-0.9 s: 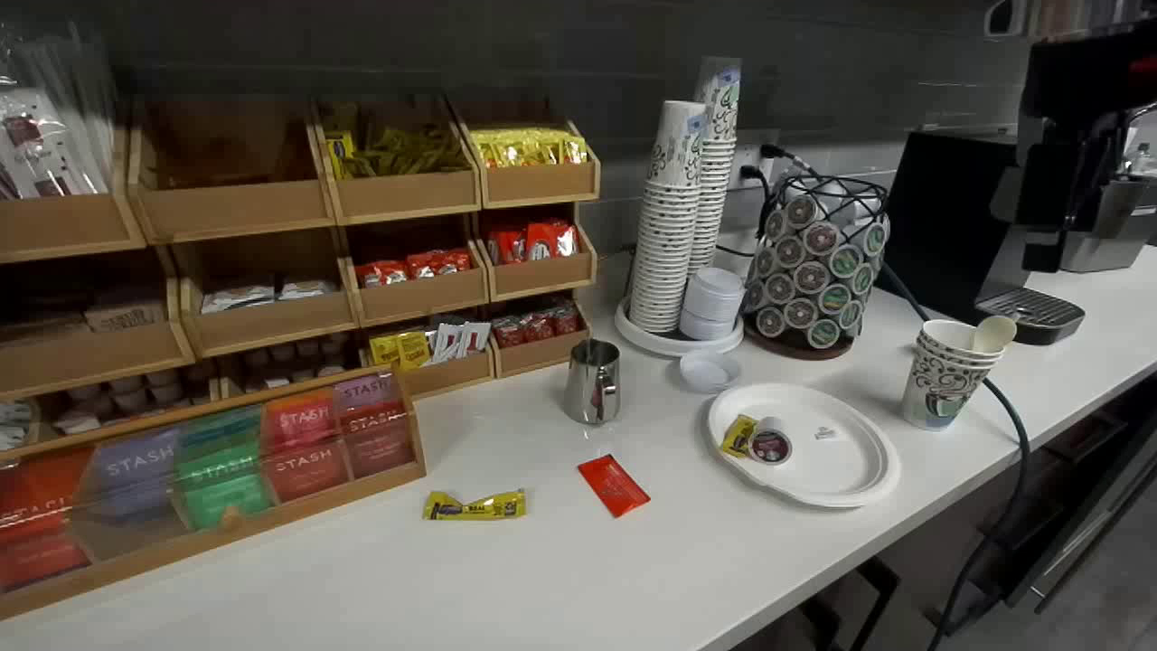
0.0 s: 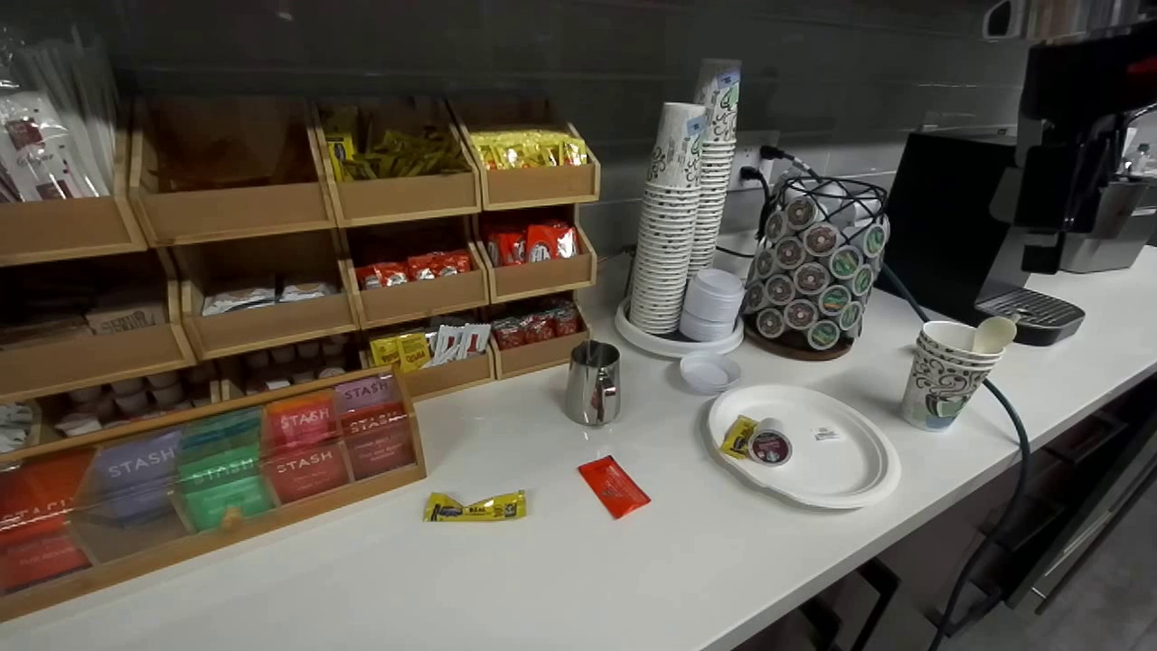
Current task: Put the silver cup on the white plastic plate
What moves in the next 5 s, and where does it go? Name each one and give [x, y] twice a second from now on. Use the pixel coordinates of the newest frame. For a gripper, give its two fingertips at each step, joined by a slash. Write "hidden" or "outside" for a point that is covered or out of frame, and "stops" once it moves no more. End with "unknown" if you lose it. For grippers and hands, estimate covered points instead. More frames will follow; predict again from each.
gripper: [1074, 230]/[1041, 269] [1074, 230]/[1041, 269] [1074, 230]/[1041, 269] [1073, 230]/[1041, 269] [945, 286]/[874, 317] [857, 345]/[776, 370] [733, 358]/[654, 359] [677, 405]/[607, 415] [649, 382]/[585, 394] [627, 382]/[587, 389] [605, 384]/[590, 386]

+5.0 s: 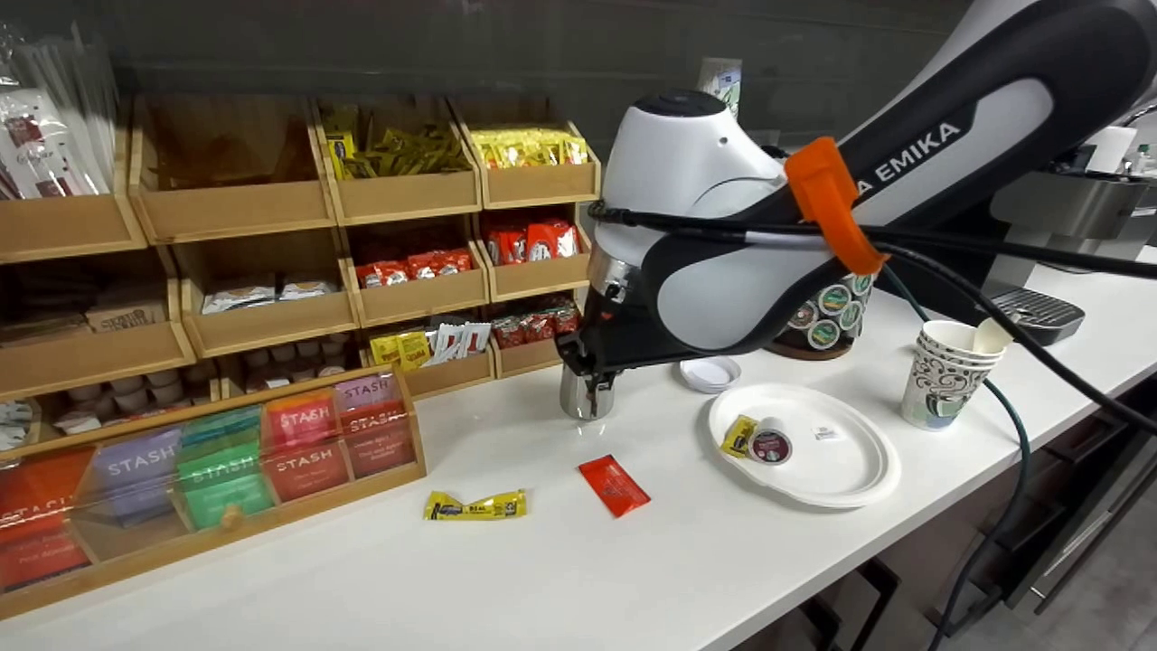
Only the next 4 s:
silver cup: [586, 378] [630, 367] [675, 357] [782, 358] [821, 358] [855, 358] [861, 387] [841, 399] [828, 409]
gripper: [605, 384]/[590, 386] [607, 382]/[595, 384] [673, 347]/[663, 349] [830, 357]/[822, 361] [867, 356]/[859, 360] [901, 357]/[894, 361] [901, 386]/[893, 390] [881, 402]/[873, 406] [867, 410]/[859, 415]

